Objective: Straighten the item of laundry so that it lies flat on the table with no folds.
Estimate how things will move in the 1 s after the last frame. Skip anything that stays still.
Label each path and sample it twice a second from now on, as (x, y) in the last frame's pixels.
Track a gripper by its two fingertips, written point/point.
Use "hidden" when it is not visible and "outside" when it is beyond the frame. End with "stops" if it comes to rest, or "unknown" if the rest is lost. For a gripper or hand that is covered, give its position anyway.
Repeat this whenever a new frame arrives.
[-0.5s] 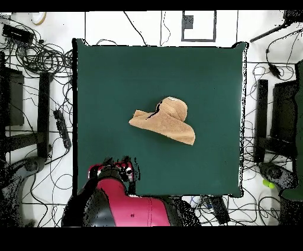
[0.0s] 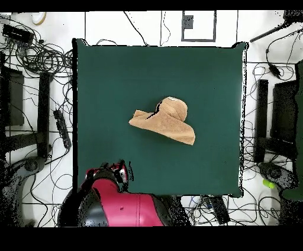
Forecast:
gripper: (112, 163)/(124, 161) (112, 169)/(122, 166) (110, 183)/(119, 180)

